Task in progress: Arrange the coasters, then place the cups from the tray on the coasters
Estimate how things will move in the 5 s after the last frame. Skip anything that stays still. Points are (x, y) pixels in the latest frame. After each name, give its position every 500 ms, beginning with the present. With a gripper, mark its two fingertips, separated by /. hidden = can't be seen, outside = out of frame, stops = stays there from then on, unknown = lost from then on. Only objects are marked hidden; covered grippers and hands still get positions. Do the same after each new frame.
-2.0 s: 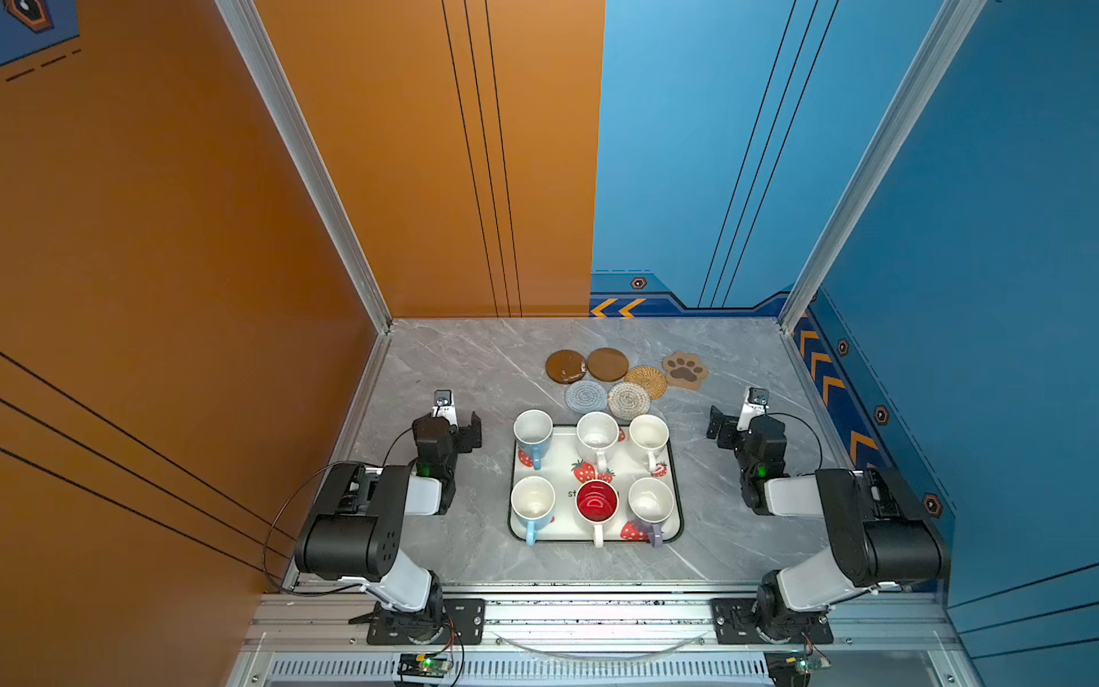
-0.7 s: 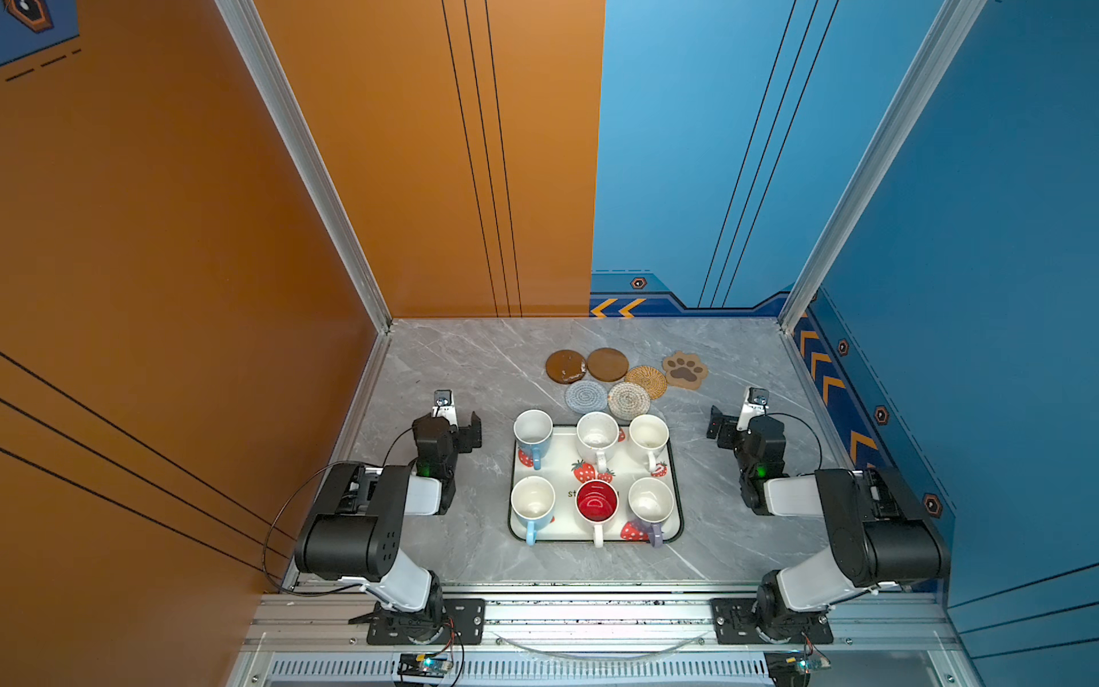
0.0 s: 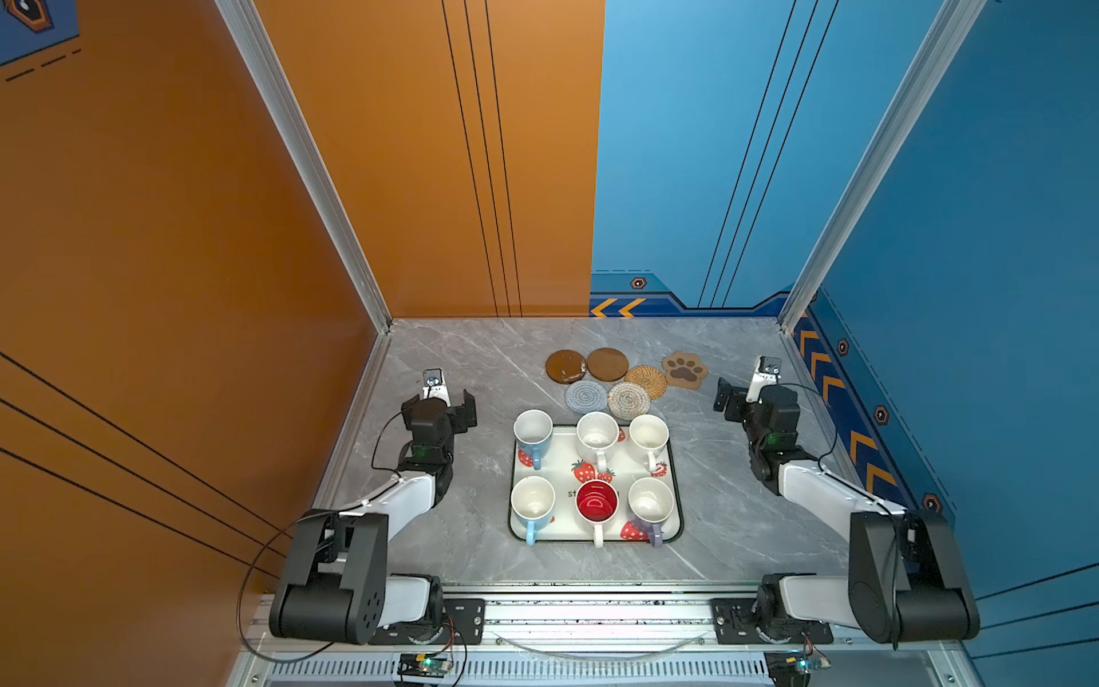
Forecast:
robot's left gripper: (420, 397)/(464, 393) (431, 381)/(471, 371) (468, 382)/(504, 373) (490, 378)/(527, 375) (511, 370)/(549, 374) (521, 370)/(559, 378) (525, 369)/(563, 379) (527, 373)/(565, 383) (528, 375)/(565, 385) (529, 374)/(567, 385) (542, 351)/(581, 363)
robot's right gripper: (722, 381)/(767, 387) (709, 355)/(743, 358) (694, 342)/(703, 343) (676, 347)/(692, 350) (661, 350)/(686, 350) (660, 359)/(686, 359) (662, 364)/(689, 363) (667, 365)/(694, 366) (674, 367)/(700, 367) (678, 366)/(703, 368) (675, 344)/(701, 349)

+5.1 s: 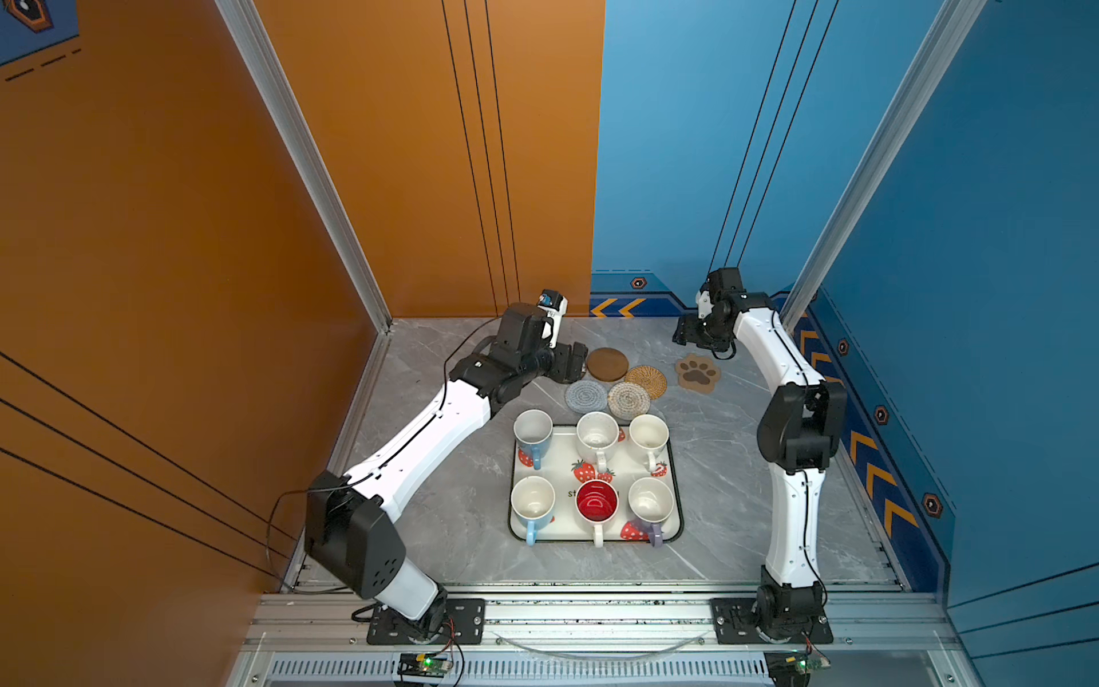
robot's left gripper: (548, 341)/(587, 353) (567, 330)/(604, 343) (557, 348)/(591, 358) (560, 357)/(593, 368) (556, 366)/(589, 377) (551, 360)/(584, 369) (544, 357)/(576, 362) (529, 363)/(562, 365) (557, 342)/(589, 341) (577, 343)/(601, 339) (569, 334)/(594, 335)
robot's right gripper: (675, 339)/(701, 344) (655, 355)/(684, 361) (675, 387)/(706, 397) (675, 387)/(705, 398) (675, 386)/(704, 397) (677, 386)/(706, 397) (680, 387)/(709, 399) (679, 387)/(708, 399) (678, 387)/(707, 399) (687, 392)/(716, 405) (687, 392)/(716, 405)

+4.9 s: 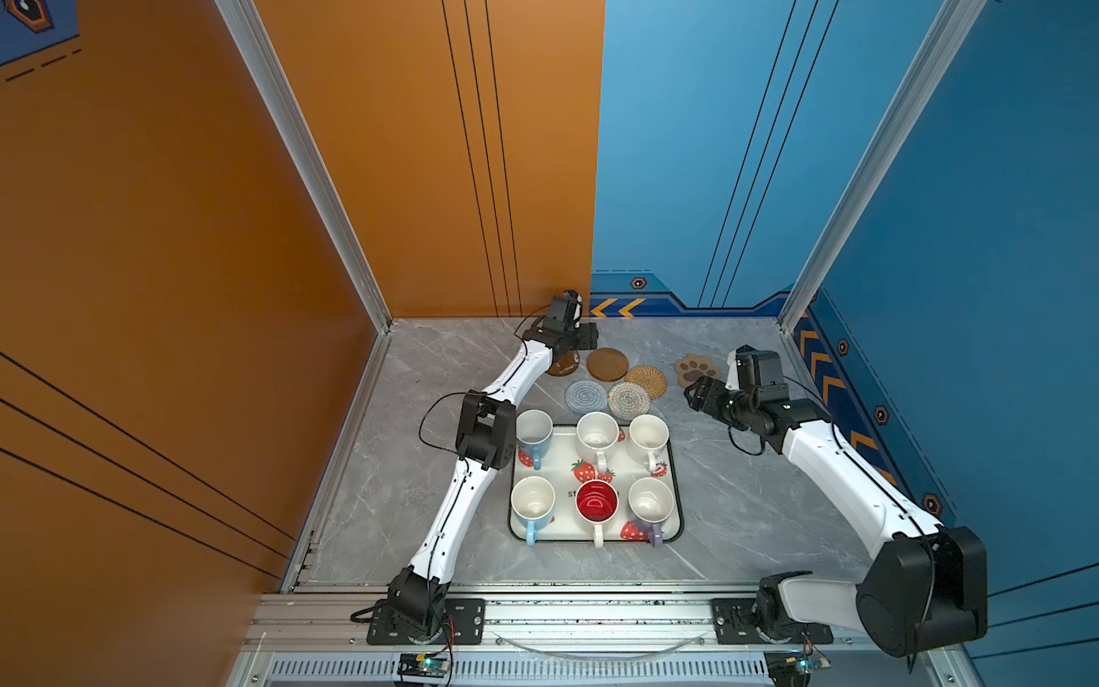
glossy dark brown coaster: (560, 359) (560, 359) (560, 359) (554, 362) (545, 366) (528, 369) (510, 369) (502, 367) stops
robot's left gripper: (573, 334)/(597, 334) (559, 337)/(584, 343) (559, 341)/(582, 350) (559, 349)/(579, 359) (550, 355)/(569, 365) (529, 362)/(549, 373) (512, 363)/(532, 373) (499, 366)/(520, 375) (509, 336)/(532, 344) (591, 357)/(592, 358) (602, 386)/(603, 386)
robot's right gripper: (688, 392)/(716, 405) (685, 395)/(714, 408) (686, 396)/(714, 409) (684, 396)/(712, 409) (683, 396)/(711, 409) (681, 397)/(709, 409) (676, 394)/(704, 406) (675, 395)/(703, 407) (674, 389)/(702, 401) (665, 364)/(676, 368) (652, 364)/(653, 365)

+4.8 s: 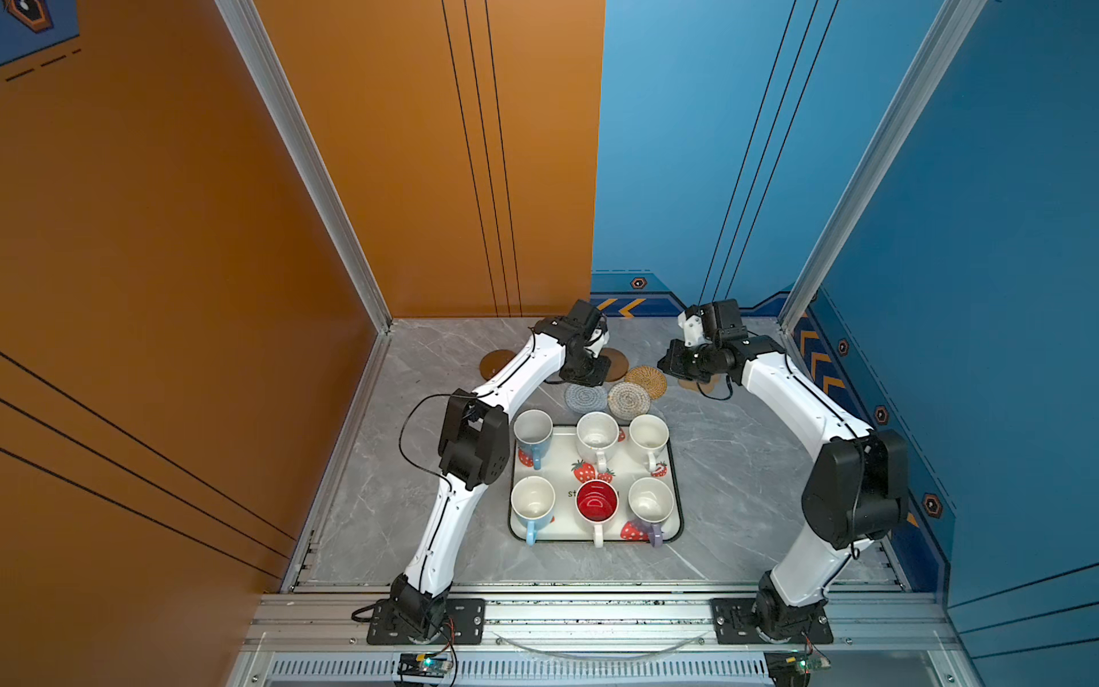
matte brown wooden coaster: (606, 364) (606, 364) (606, 364) (605, 364) (587, 364) (568, 364) (555, 364) (553, 364) (552, 365) (545, 368) (541, 369)
robot's left gripper: (600, 383)/(601, 383) (614, 372)/(615, 372) (595, 372)/(604, 372) (583, 355)/(595, 355) (566, 362)/(579, 362) (550, 374)/(562, 374) (545, 354)/(556, 353) (546, 338)/(557, 335) (548, 334)/(558, 329) (539, 347)/(550, 342) (543, 329)/(554, 324)
robot's right gripper: (659, 365)/(660, 365) (640, 362)/(641, 362) (621, 356)/(635, 363) (616, 354)/(630, 363) (599, 357)/(609, 364) (577, 357)/(586, 363) (568, 362)/(577, 368) (578, 353)/(589, 361) (573, 345)/(581, 354) (555, 353)/(563, 362) (559, 351)/(568, 361)

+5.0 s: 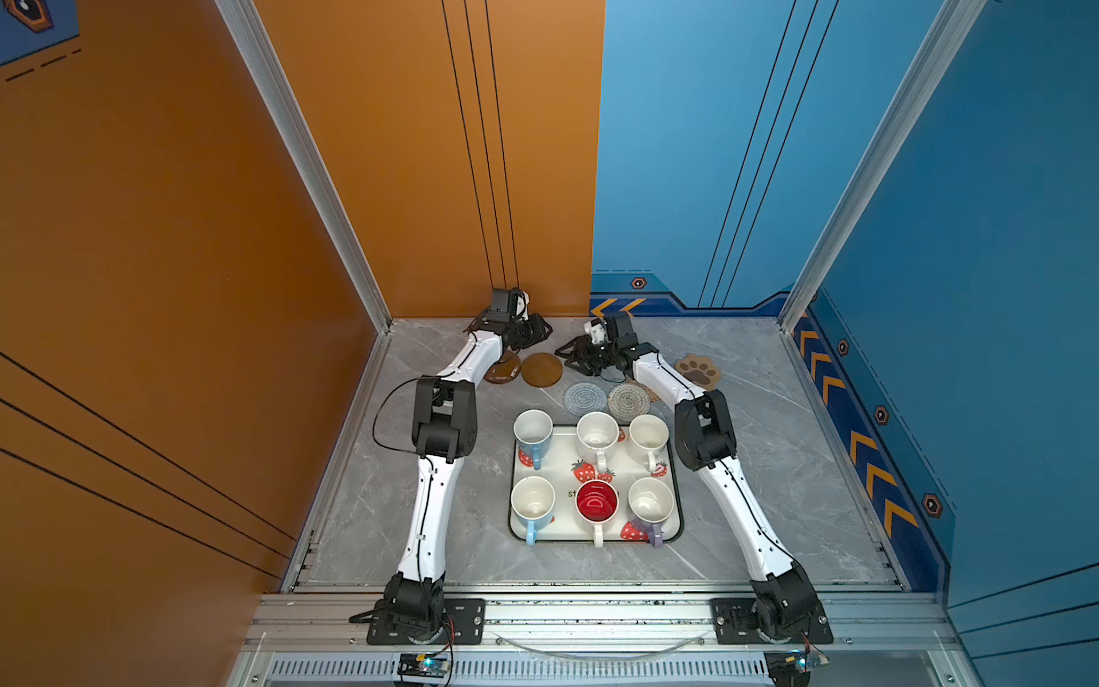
light blue woven coaster: (586, 397) (586, 397) (586, 396) (586, 395) (586, 394) (584, 383) (583, 376) stops
robot's left gripper: (542, 333)/(553, 328) (580, 303)/(593, 301) (598, 376)/(612, 380) (590, 399)/(601, 401) (585, 402)/(594, 403) (584, 384)/(593, 384) (579, 376)/(588, 376) (578, 376)/(587, 376) (574, 375)/(584, 375) (579, 361)/(590, 360) (596, 354)/(607, 355)
robot's right gripper: (557, 352)/(566, 362) (600, 318)/(611, 326) (630, 374)/(633, 375) (635, 396)/(635, 396) (631, 398)/(632, 398) (626, 396)/(627, 396) (626, 396)/(627, 396) (620, 407)/(620, 407) (613, 403)/(614, 403) (614, 388)/(615, 388) (617, 375)/(618, 375)

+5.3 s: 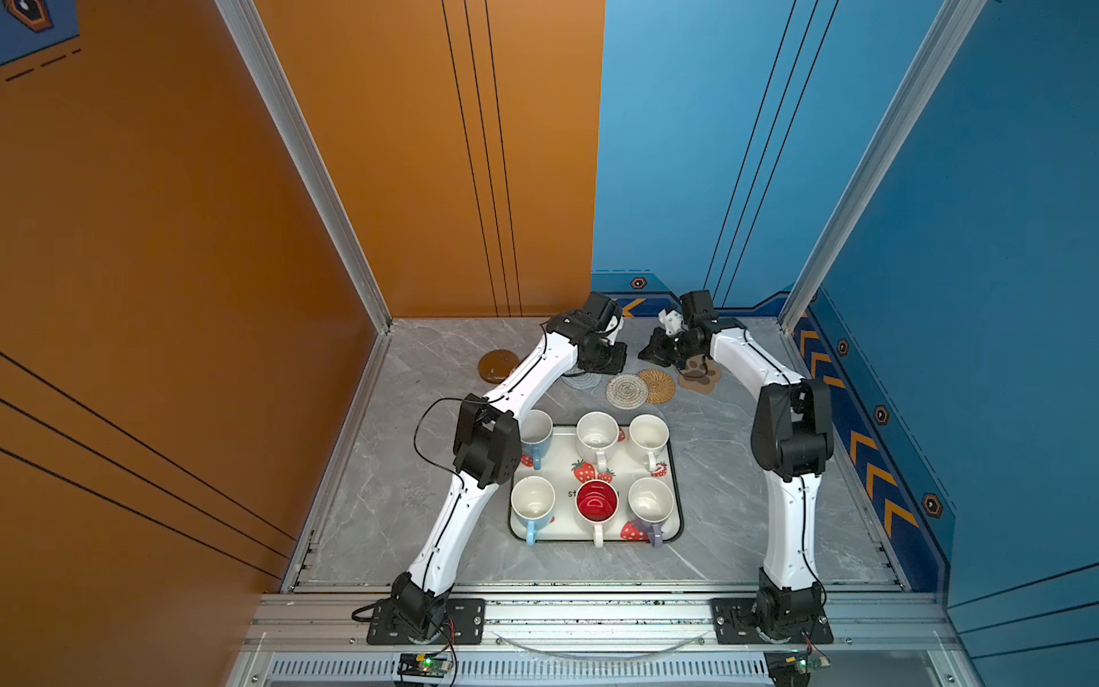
robot's left gripper: (618, 368)/(624, 368) (619, 391)/(625, 391) (623, 391)/(628, 391) (617, 389)/(623, 389) (615, 384)/(619, 383) (613, 373)/(617, 373) (614, 369)/(618, 368) (614, 367)/(619, 365) (615, 360)/(621, 358) (617, 332)/(625, 331) (618, 333)/(626, 333)
robot's right gripper: (640, 357)/(641, 357) (650, 375)/(651, 375) (656, 385)/(656, 386) (659, 385)/(660, 386) (666, 384)/(667, 384) (673, 383)/(673, 383) (674, 383)/(675, 383) (676, 383)/(677, 383) (676, 380)/(676, 380) (674, 375)/(675, 375) (668, 366)/(668, 367)

